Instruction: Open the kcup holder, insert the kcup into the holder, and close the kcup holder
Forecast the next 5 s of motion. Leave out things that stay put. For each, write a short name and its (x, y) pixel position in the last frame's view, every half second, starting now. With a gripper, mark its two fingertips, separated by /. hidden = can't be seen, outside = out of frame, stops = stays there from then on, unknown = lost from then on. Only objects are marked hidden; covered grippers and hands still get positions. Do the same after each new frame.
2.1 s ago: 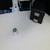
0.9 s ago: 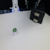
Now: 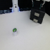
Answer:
black k-cup holder drawer with grey handle: (38, 12) (38, 12) (38, 12) (38, 12) (38, 12) (38, 13) (37, 14) (37, 16) (37, 18) (36, 19) (36, 19)
robot gripper with teal finger pads: (33, 7)/(40, 9) (34, 8)/(41, 11) (35, 11)/(41, 13) (35, 13)/(41, 15) (35, 14)/(40, 15) (35, 15)/(40, 16) (34, 16)/(39, 18) (33, 19)/(38, 21) (32, 22)/(38, 23) (31, 23)/(38, 25) (30, 22)/(38, 25)

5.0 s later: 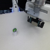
white k-cup with green lid: (15, 32) (15, 32) (15, 32) (15, 32) (15, 32) (15, 32) hidden hidden (18, 28) (24, 20) (30, 14)
robot gripper with teal finger pads: (30, 22)/(38, 25) (27, 20)/(34, 25) (24, 18)/(29, 26) (21, 20)/(23, 28) (18, 23)/(18, 31) (15, 27)/(15, 34) (15, 30)/(15, 35) (15, 31)/(15, 34) (18, 25)/(19, 29) (23, 18)/(26, 22) (29, 12)/(32, 15)

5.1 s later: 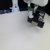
white k-cup with green lid: (31, 13) (36, 12) (38, 11) (38, 11) (38, 13) (37, 13) (37, 14) (37, 15) (36, 16) stops
robot gripper with teal finger pads: (30, 11)/(33, 14) (34, 10)/(38, 12) (36, 9)/(40, 11) (37, 10)/(41, 12) (36, 12)/(40, 13) (35, 12)/(39, 13) (35, 13)/(39, 15) (35, 14)/(40, 16) (34, 13)/(41, 15) (33, 12)/(41, 14) (31, 14)/(39, 15)

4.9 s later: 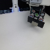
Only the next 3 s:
black k-cup holder drawer with grey handle: (36, 19) (36, 19) (36, 19) (36, 19) (37, 17) (37, 15) (37, 13)
robot gripper with teal finger pads: (31, 13)/(40, 15) (30, 17)/(38, 19) (30, 21)/(39, 22) (31, 24)/(39, 25) (34, 24)/(41, 24) (37, 22)/(43, 22) (39, 18)/(44, 17)

